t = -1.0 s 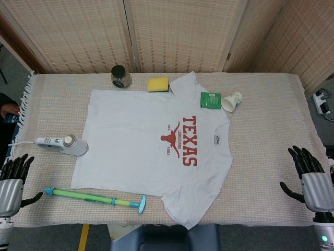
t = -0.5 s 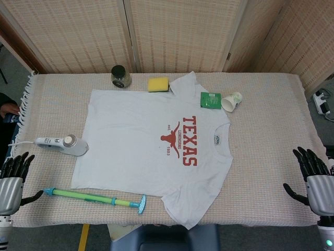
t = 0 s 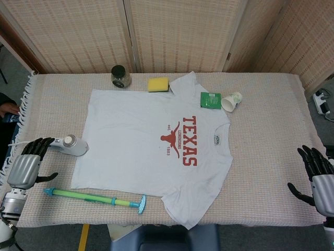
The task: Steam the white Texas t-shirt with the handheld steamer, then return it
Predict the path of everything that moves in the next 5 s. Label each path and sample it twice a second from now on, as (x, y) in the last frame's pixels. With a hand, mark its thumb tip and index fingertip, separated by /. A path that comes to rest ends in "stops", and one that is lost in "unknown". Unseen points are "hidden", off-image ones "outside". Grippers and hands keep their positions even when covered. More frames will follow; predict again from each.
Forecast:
white handheld steamer: (64, 145) (64, 145) (64, 145) (64, 145) (65, 146) (72, 145) (89, 140) (122, 152) (135, 153) (130, 148) (109, 143)
left robot hand: (57, 173)/(54, 139) (61, 157)/(61, 128) (52, 147)/(53, 129) (53, 146)/(54, 135) (59, 147)/(59, 139) (67, 149)/(66, 139) (82, 144)/(83, 133) (114, 153)/(117, 144) (129, 152)/(131, 144) (125, 149)/(127, 140) (103, 144)/(104, 134)
right robot hand: (289, 183)/(298, 149) (293, 183)/(303, 147) (293, 184)/(303, 149) (293, 184)/(303, 149) (293, 185)/(304, 149) (288, 184)/(297, 149) (283, 184)/(291, 149) (262, 188)/(255, 162) (226, 190)/(208, 176) (213, 189)/(196, 177) (215, 192)/(198, 181)

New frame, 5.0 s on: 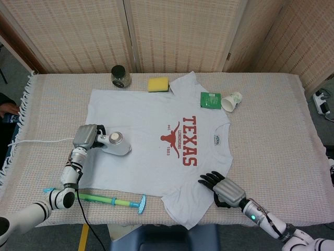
white handheld steamer: (109, 143) (130, 144) (127, 139) (102, 134) (81, 133) (111, 145) (119, 161) (95, 151) (63, 142) (56, 139) (56, 142)
left robot hand: (103, 144)/(104, 134) (124, 145)/(126, 136) (124, 141)/(125, 131) (100, 136)/(99, 127) (77, 137)/(75, 127) (105, 146)/(108, 137) (113, 160)/(116, 152) (91, 152)/(92, 143) (58, 145)/(56, 135) (51, 143)/(47, 132) (54, 146)/(45, 120)

